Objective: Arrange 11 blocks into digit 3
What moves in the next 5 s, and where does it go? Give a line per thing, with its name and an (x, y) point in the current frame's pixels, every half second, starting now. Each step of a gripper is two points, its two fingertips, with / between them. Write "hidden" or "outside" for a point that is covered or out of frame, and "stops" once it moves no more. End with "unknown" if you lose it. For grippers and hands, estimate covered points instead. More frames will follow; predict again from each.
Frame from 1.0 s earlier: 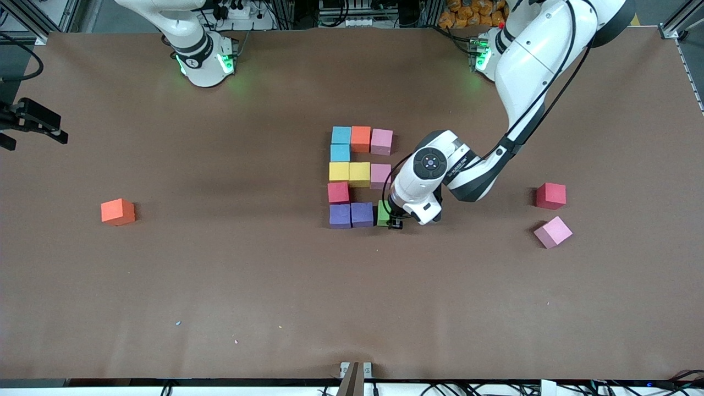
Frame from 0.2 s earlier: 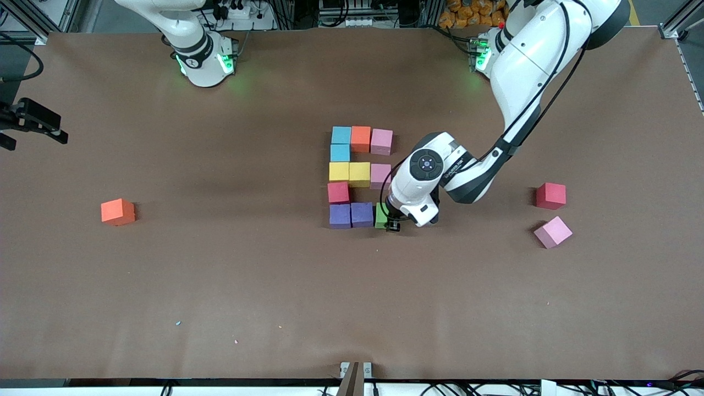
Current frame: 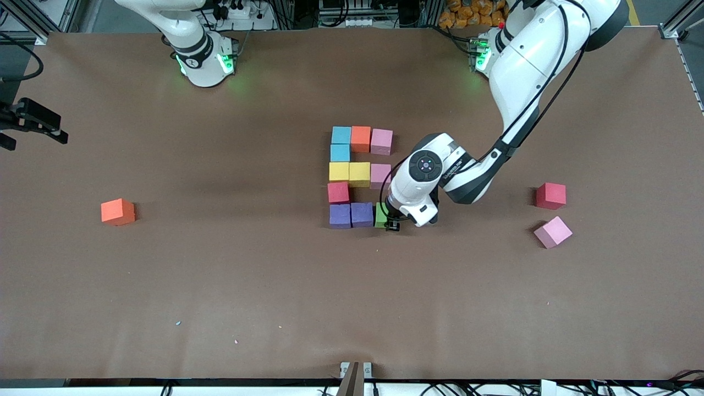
robot's left gripper: (388, 225)/(388, 208) (385, 224)/(386, 207) (384, 223)/(385, 207) (384, 226)/(385, 209) (384, 231)/(385, 204) (381, 232)/(382, 205) (376, 230)/(378, 202) (381, 228)/(383, 199) (432, 246)/(440, 215) (493, 240)/(510, 211) (567, 202)/(596, 178)

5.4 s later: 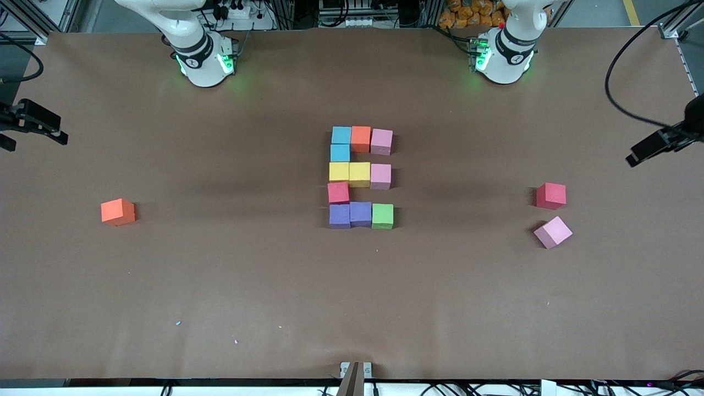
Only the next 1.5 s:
robot's left gripper: (631, 163)/(670, 148) (644, 146)/(687, 134) (645, 145)/(688, 133) (622, 142)/(668, 136)

